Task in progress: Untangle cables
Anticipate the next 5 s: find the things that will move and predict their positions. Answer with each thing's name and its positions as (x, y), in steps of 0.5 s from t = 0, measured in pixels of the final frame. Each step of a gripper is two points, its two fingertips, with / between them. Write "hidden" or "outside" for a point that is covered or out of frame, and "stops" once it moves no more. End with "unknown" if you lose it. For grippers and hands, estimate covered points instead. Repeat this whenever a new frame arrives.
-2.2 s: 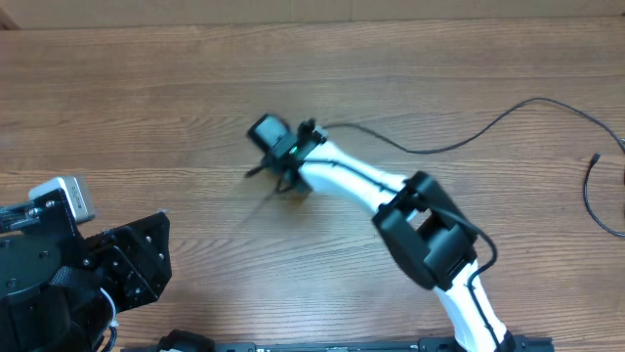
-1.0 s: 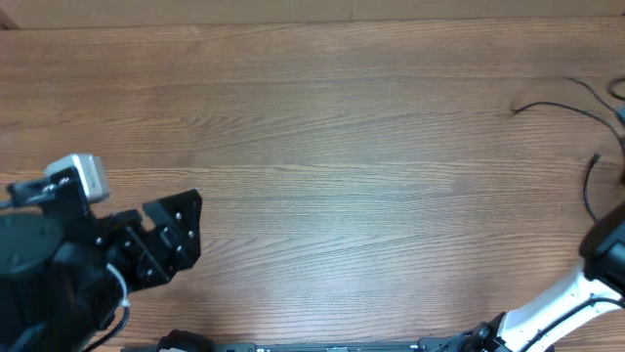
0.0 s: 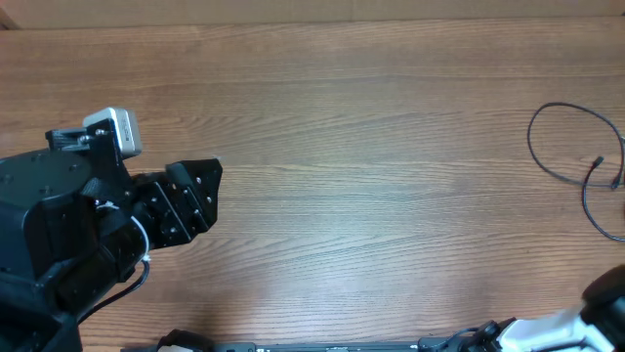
robot's left gripper: (173, 178)/(217, 166) (129, 155)/(184, 154) (64, 195)/(127, 179) (64, 218)/(125, 202) (91, 206)/(151, 191) (87, 204)/(165, 184) (132, 203)/(198, 184) (90, 201)/(161, 173) outside/(7, 133) (42, 174)/(76, 147) (74, 206)/(84, 200)
robot's right gripper: outside outside (504, 69)/(562, 40) (470, 208)/(536, 165) (529, 191)/(614, 187) (502, 204)/(573, 205) stops

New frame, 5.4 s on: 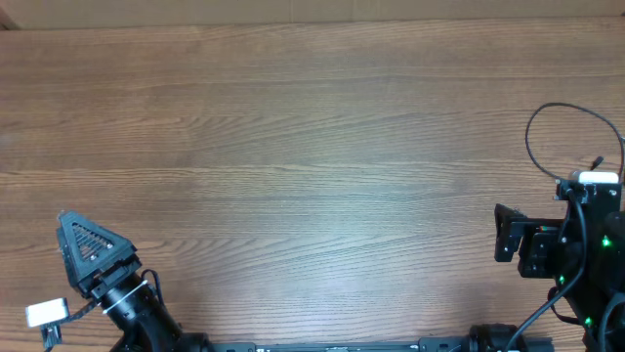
robot's left gripper: (60, 229)/(66, 214) (89, 217)/(127, 191) (126, 205)/(180, 190) (149, 210)/(204, 204) stops
robot's right gripper: (501, 209)/(571, 210) (501, 209)/(571, 210) (501, 209)/(571, 210) (501, 209)/(571, 210) (501, 209)/(571, 210) (501, 209)/(571, 210) (501, 209)/(571, 210) (501, 209)/(571, 210) (504, 192)/(576, 193) (471, 165)/(537, 153) (451, 187)/(509, 172)

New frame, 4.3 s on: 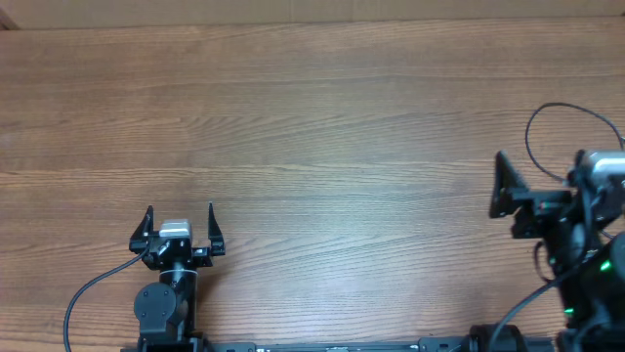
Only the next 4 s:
robot's right gripper: (499, 155)/(571, 152) (454, 184)/(514, 168) (453, 187)/(512, 175) (464, 187)/(522, 183) (470, 190)/(519, 198) (464, 192)/(513, 198) (453, 196)/(505, 195) stops

